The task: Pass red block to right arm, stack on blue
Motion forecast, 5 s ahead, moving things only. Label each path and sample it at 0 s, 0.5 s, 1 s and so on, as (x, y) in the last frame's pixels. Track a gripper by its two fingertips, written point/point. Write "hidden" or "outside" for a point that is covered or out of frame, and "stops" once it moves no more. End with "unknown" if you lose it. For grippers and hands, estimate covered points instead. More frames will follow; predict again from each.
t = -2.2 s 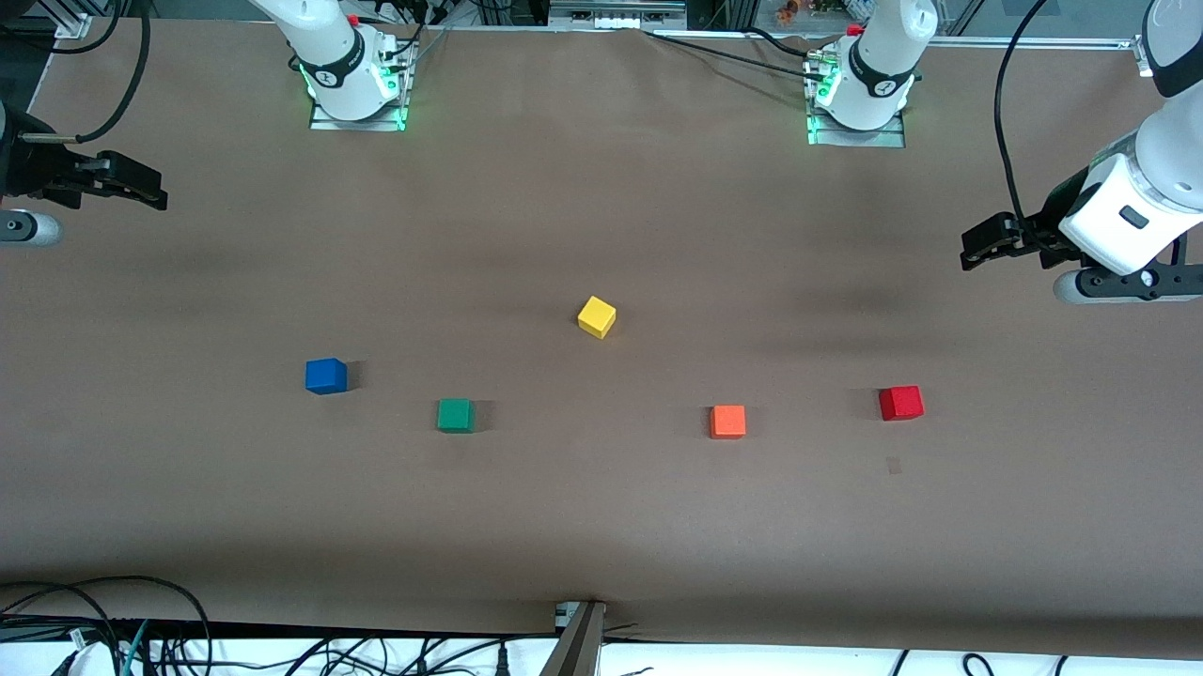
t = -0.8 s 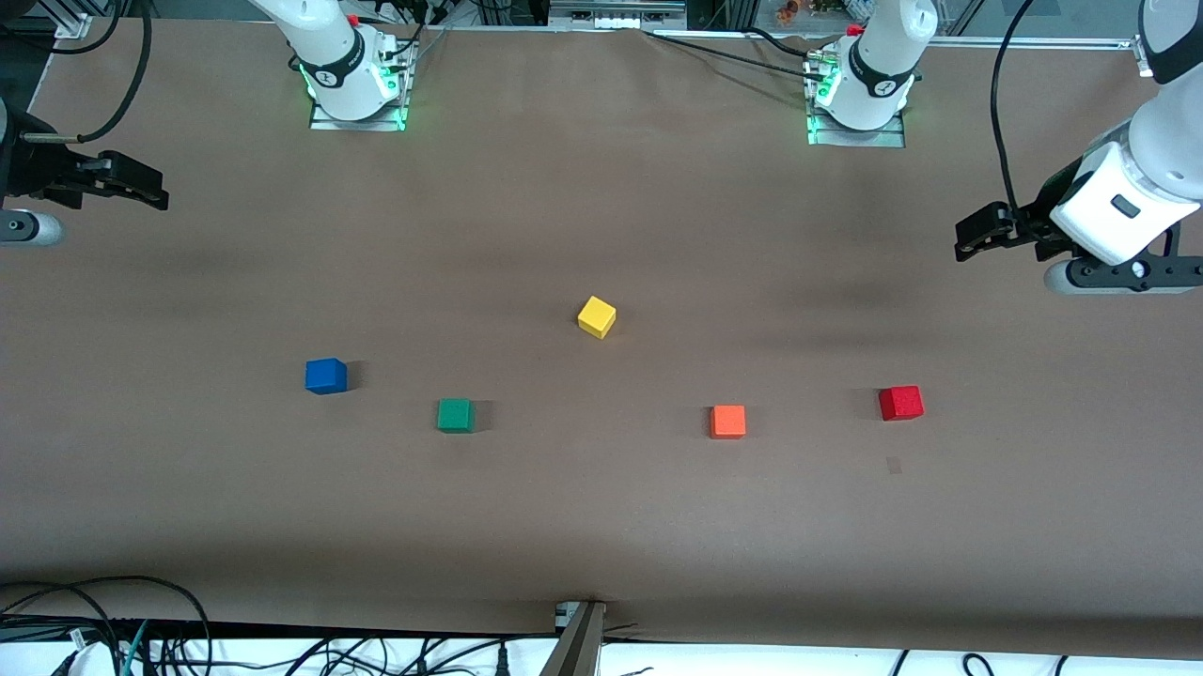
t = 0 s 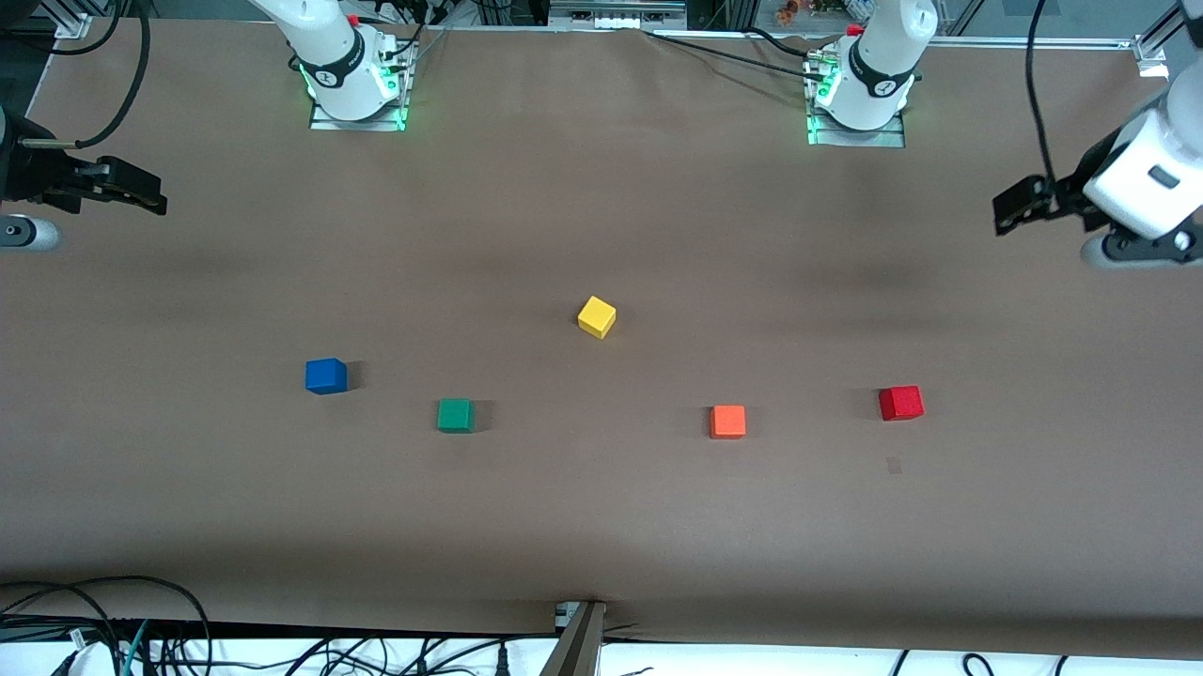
robot's left gripper: (1003, 223)/(1085, 220) (1095, 184)/(1189, 189) (1183, 209)/outside outside (1182, 274)/outside (1135, 299)/(1165, 343) (1080, 320)/(1099, 367) (1041, 320)/(1051, 369) (1004, 330)/(1012, 380) (980, 339)/(988, 389) (962, 355)/(970, 405)

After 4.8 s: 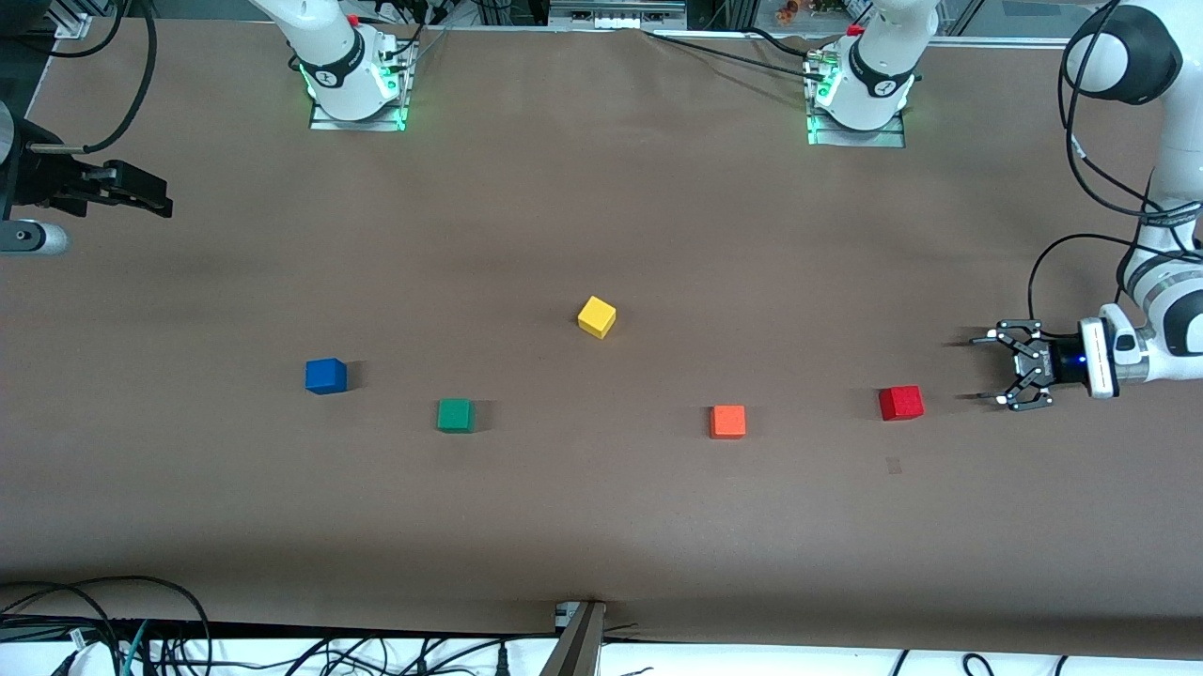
red block: (900, 402) (900, 402) (900, 402) (900, 402) (900, 402) (900, 405) (898, 410) (854, 422) (759, 442) (663, 461) (560, 435)
robot's left gripper: (970, 345)/(978, 395) (951, 368)/(959, 418) (930, 379)/(937, 429) (912, 385)/(920, 434) (907, 385)/(914, 434) (903, 396)/(907, 425) (903, 399)/(908, 429) (885, 413)/(889, 444) (806, 446)/(810, 481) (674, 451)/(679, 490) (559, 422)/(567, 460)
robot's right gripper: (88, 209)/(166, 210) (98, 215)/(175, 215) (105, 222)/(181, 222) (110, 226)/(186, 227) (114, 236)/(189, 236) (115, 236)/(189, 236) (114, 240)/(189, 238) (115, 241)/(190, 239) (118, 243)/(193, 241) (120, 248)/(195, 245) (200, 282)/(268, 270)

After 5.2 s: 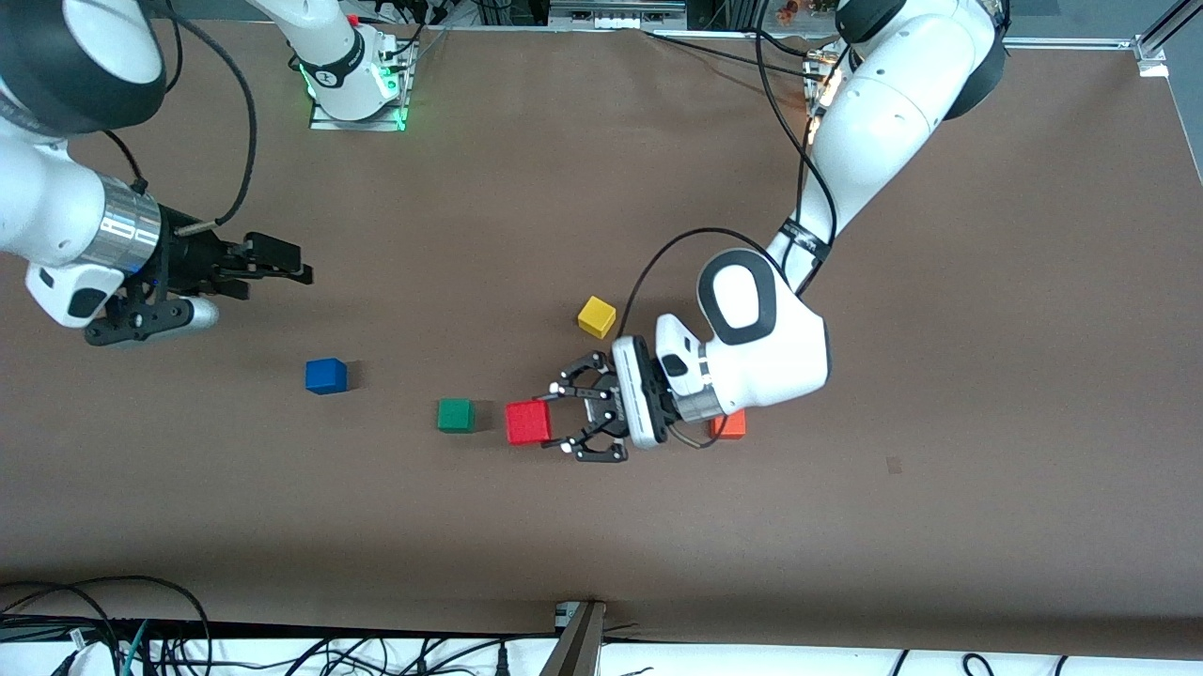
red block: (528, 422) (496, 395) (468, 378) (464, 377) (464, 375) (462, 374) (464, 374) (462, 376) (458, 379) (445, 387) (425, 391)
robot's left gripper: (538, 406)/(546, 444) (507, 376)/(514, 418) (475, 358)/(484, 398) (476, 360)/(486, 400) (475, 358)/(484, 399) (473, 356)/(483, 397) (473, 356)/(483, 396) (473, 356)/(483, 397) (469, 359)/(488, 411) (485, 364)/(512, 432) (540, 358)/(569, 429)
robot's right gripper: (246, 291)/(305, 277) (320, 340)/(335, 323) (371, 398)/(361, 386) (434, 399)/(431, 383) (444, 377)/(439, 358) (455, 374)/(452, 354) (472, 377)/(472, 363) (474, 377)/(474, 365) (467, 381)/(467, 369) (465, 383)/(465, 371) (428, 398)/(435, 385)

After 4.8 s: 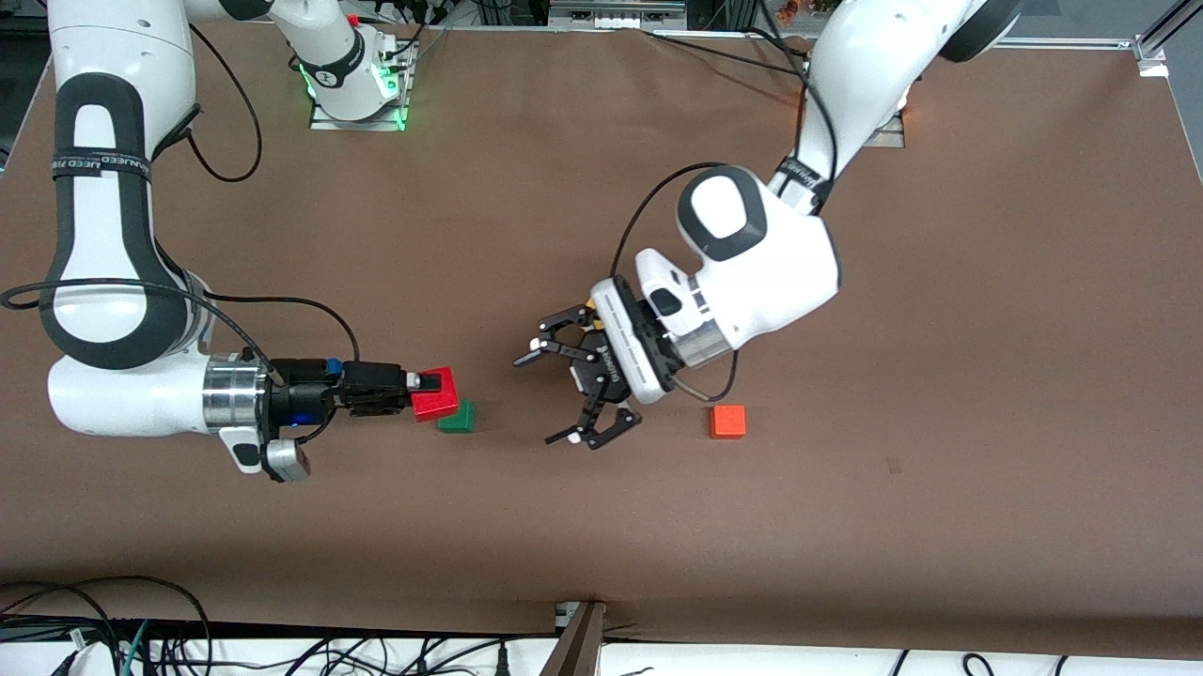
red block: (434, 394) (403, 384) (367, 375) (323, 362) (316, 362) stops
robot's left gripper: (517, 369)/(546, 438) (615, 336)/(641, 407) (777, 309)/(810, 374) (910, 300)/(963, 344) (972, 265)/(1038, 300) (1015, 255)/(1090, 289) (1004, 262)/(1079, 292) (984, 257)/(1061, 257) (980, 256)/(1057, 256) (989, 263)/(1066, 263) (997, 265)/(1076, 265)
robot's right gripper: (442, 395)/(445, 383) (398, 387)/(419, 375) (352, 378)/(382, 366) (301, 362)/(335, 351) (289, 358)/(323, 348) (288, 367)/(321, 359) (291, 369)/(324, 361) (293, 369)/(325, 362) (296, 370)/(327, 364) (285, 372)/(338, 361) (253, 364)/(312, 352)

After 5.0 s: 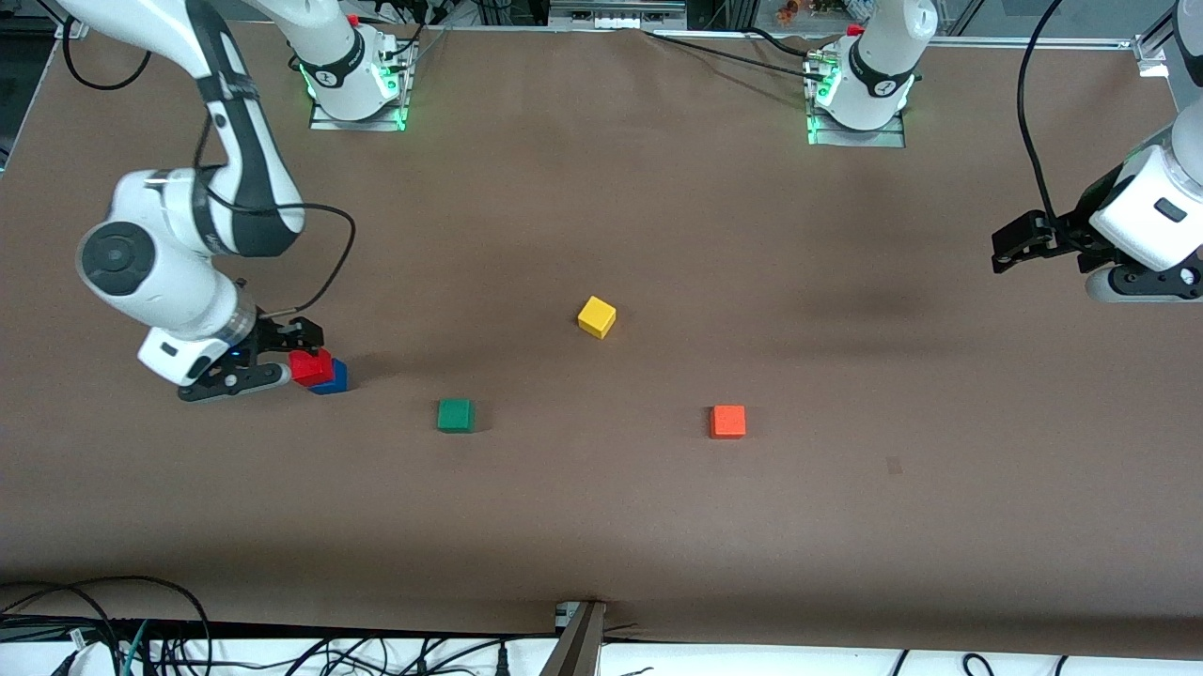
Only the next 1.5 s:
robot's right gripper: (253, 364)/(312, 352) (195, 320)/(263, 310) (136, 269)/(212, 261) (61, 220)/(145, 214)

